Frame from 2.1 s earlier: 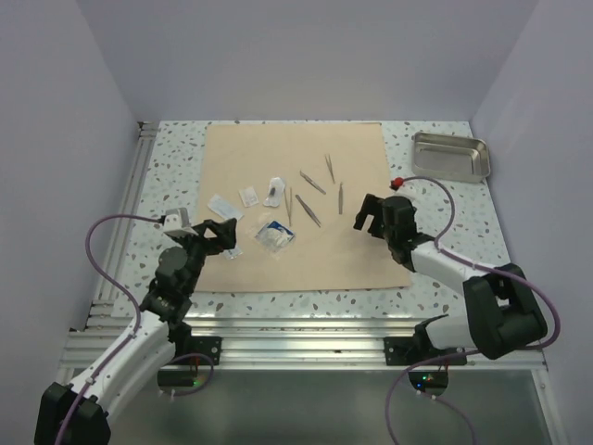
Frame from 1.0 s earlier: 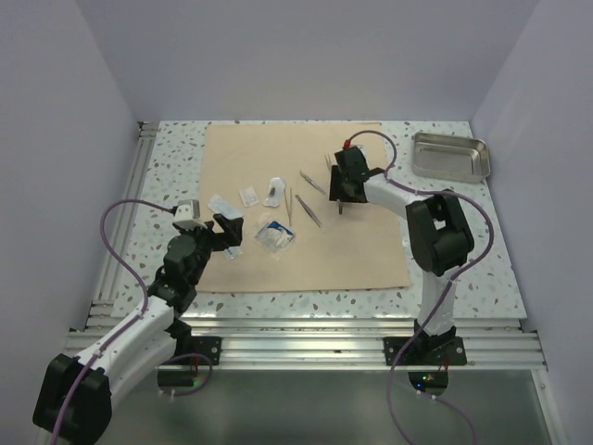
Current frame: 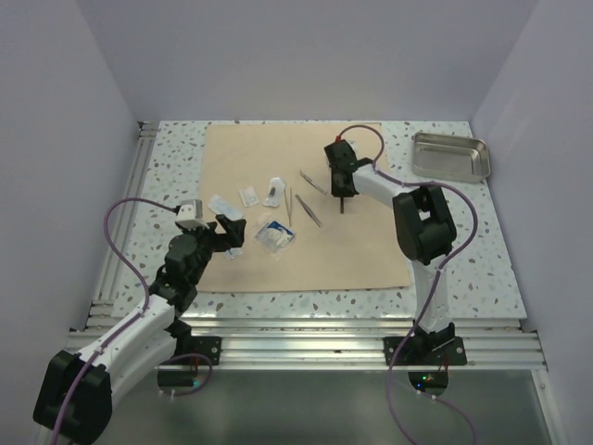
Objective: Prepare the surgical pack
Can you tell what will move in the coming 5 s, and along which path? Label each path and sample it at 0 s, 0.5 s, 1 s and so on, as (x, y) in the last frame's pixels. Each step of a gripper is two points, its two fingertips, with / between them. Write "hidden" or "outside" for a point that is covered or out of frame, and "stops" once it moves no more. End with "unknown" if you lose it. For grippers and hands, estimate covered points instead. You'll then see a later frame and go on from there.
flat steel scalpel handle: (342, 197) (386, 173) (423, 154) (427, 159) (433, 150) stops
robot's right gripper: (342, 194)/(344, 194) (397, 159)/(398, 160) (433, 150)/(434, 151) (431, 158)/(431, 160) (439, 151)/(439, 152) (443, 146)/(441, 155) (447, 145)/(446, 157) (449, 152)/(448, 166) (446, 162)/(446, 176) (442, 166)/(442, 176) (441, 172)/(441, 173)

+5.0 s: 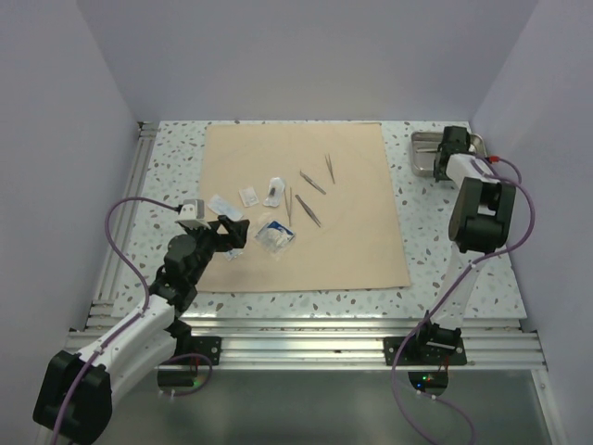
steel tray: (448, 155) (433, 160) (421, 169) (429, 190) (434, 200) stops
flat steel scalpel handle: (433, 150) (418, 156) (408, 165) (415, 186) (419, 195) (421, 197) (421, 197) hidden hidden hidden (421, 197)
thick steel tweezers: (309, 210) (309, 210) (309, 210) (309, 210) (309, 210) (309, 210) (309, 210) (309, 210) (321, 205) (339, 197) (421, 200)
robot's right gripper: (441, 172)/(441, 173) (444, 179)/(444, 179) (430, 188)/(431, 189) (449, 204)/(449, 204) (454, 214)/(455, 214) (454, 202)/(470, 211) (343, 192)/(361, 188) (308, 205)/(323, 197) (307, 215)/(310, 212) (327, 203)/(329, 203) (429, 193)/(430, 194)

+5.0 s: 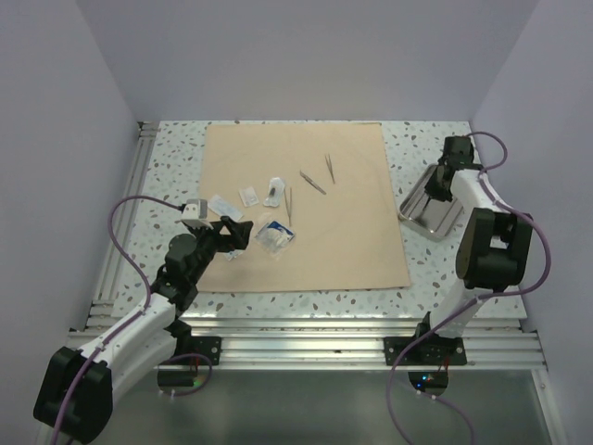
short fine tweezers: (330, 168) (330, 168) (330, 168) (330, 168) (330, 168) (330, 168) hidden hidden (427, 203) (425, 206) (423, 209)
robot's right gripper: (430, 195)/(432, 196) (426, 205)/(433, 209) (393, 167)/(407, 169) (340, 168)/(354, 166) (329, 173)/(341, 170) (329, 177)/(335, 175) (333, 177)/(333, 177) (351, 171)/(351, 171) (432, 198)/(432, 198) (423, 213)/(423, 213) (417, 192)/(429, 199)

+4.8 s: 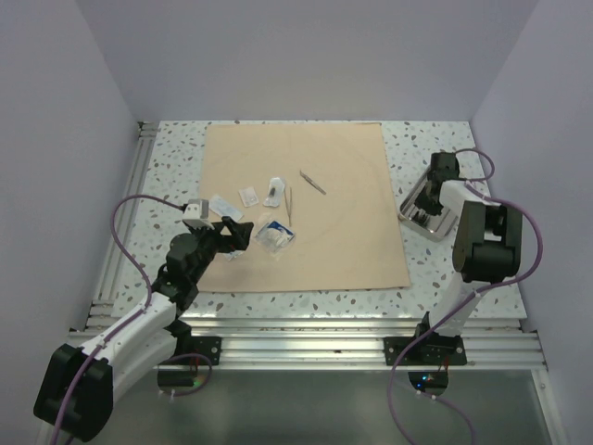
curved-tip steel tweezers: (313, 183) (313, 183) (313, 183) (322, 184) (358, 189) (395, 194) (422, 201) (420, 205) hidden hidden (418, 204)
robot's right gripper: (421, 207)/(426, 210) (372, 165)/(387, 165) (314, 176)/(330, 167) (312, 186)/(322, 179) (315, 184)/(316, 183) (380, 164)/(382, 164) (428, 197)/(429, 198) (424, 200)/(431, 205) (371, 176)/(392, 180) (294, 193)/(314, 189) (286, 207)/(300, 202)

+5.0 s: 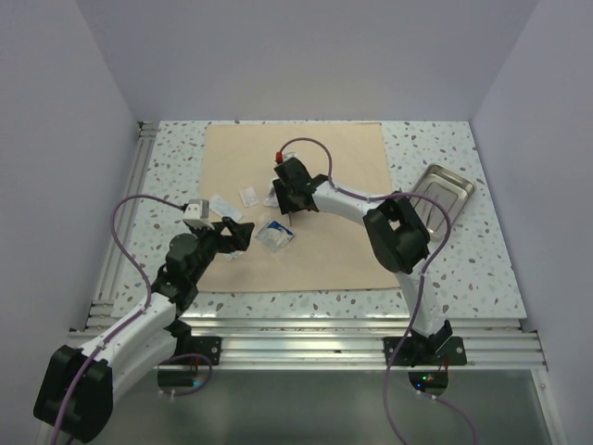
long thin tweezers: (288, 206) (292, 206) (378, 178) (408, 196) (416, 203) (413, 203) hidden hidden hidden hidden hidden
robot's left gripper: (225, 222)/(252, 223) (225, 222)/(252, 223) (225, 222)/(252, 223) (225, 222)/(252, 223) (226, 222)/(252, 224) (227, 226)/(253, 226) (238, 235)/(261, 234) (250, 241)/(265, 240) (260, 245)/(267, 243) (264, 243)/(268, 243) (259, 236)/(269, 235)
robot's right gripper: (286, 208)/(300, 203) (293, 206)/(293, 206) (370, 178)/(370, 178) (422, 202)/(422, 203) (419, 201)/(429, 207) (345, 189)/(361, 190) (290, 218)/(304, 215) (280, 229)/(291, 227) (278, 233)/(285, 232) (277, 236)/(281, 236) (282, 234)/(282, 234)

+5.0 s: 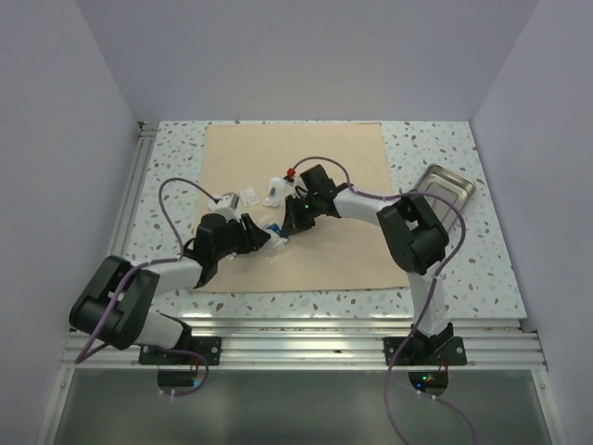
clear packet with blue label: (272, 237) (371, 204) (426, 198) (435, 205) stops
white pouch with dark item: (274, 192) (274, 192) (274, 192) (274, 192) (274, 192) (274, 192) (274, 192) (276, 192) (281, 193) (304, 190) hidden
robot's left gripper: (259, 236)/(269, 235) (246, 224)/(263, 224) (245, 225)/(263, 225) (244, 224)/(262, 224) (243, 224)/(261, 224) (239, 226)/(259, 225) (235, 228)/(256, 226) stops
robot's right gripper: (282, 234)/(282, 234) (363, 192)/(363, 192) (444, 202)/(444, 202) (446, 206)/(446, 206) (430, 189)/(441, 198) (333, 184)/(346, 187) (273, 189)/(295, 191) (269, 193)/(289, 194) (279, 196)/(287, 195) (297, 195)/(300, 195) (395, 177)/(397, 178)

